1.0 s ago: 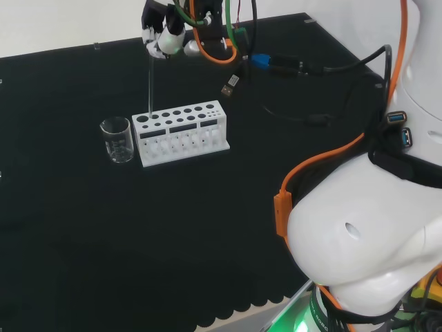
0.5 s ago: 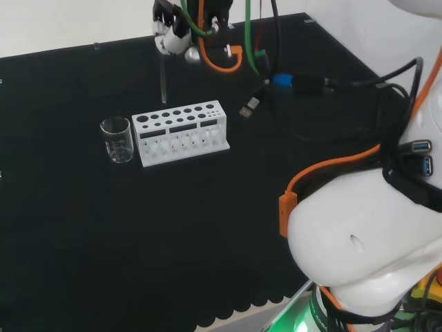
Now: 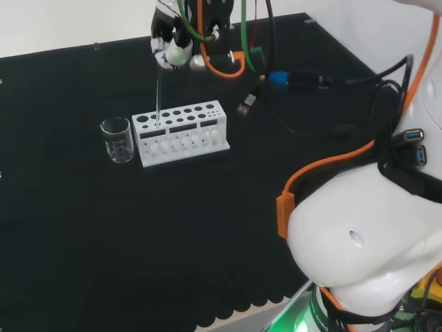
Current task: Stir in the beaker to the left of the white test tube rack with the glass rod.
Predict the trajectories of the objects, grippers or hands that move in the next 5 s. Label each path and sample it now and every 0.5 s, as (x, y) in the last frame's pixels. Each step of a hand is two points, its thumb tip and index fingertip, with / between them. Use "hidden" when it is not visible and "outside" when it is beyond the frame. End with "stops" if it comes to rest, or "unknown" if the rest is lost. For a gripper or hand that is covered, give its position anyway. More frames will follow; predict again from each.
glass rod: (159, 91) (151, 83) (144, 77) (136, 77) (128, 77) (118, 83) (107, 85) (114, 89) (120, 93) (123, 106) (117, 114)
robot hand: (162, 62)/(157, 53) (153, 51)/(149, 43) (145, 45)/(141, 37) (137, 45)/(133, 37) (128, 45)/(124, 37) (118, 50)/(113, 42) (106, 53)/(100, 46) (113, 57)/(108, 50) (121, 62)/(116, 54) (124, 75)/(118, 68) (117, 85)/(111, 78)

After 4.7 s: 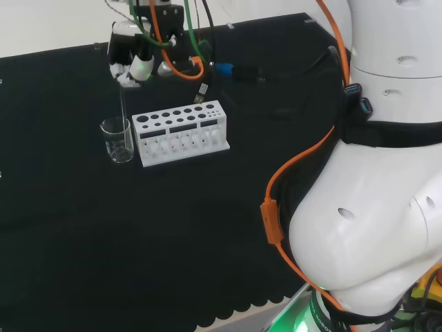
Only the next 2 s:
glass rod: (124, 111) (113, 117) (106, 117) (110, 111) (117, 109)
robot hand: (124, 82)/(119, 75) (111, 88)/(105, 81) (103, 88)/(97, 81) (108, 82)/(101, 74) (117, 80)/(110, 73)

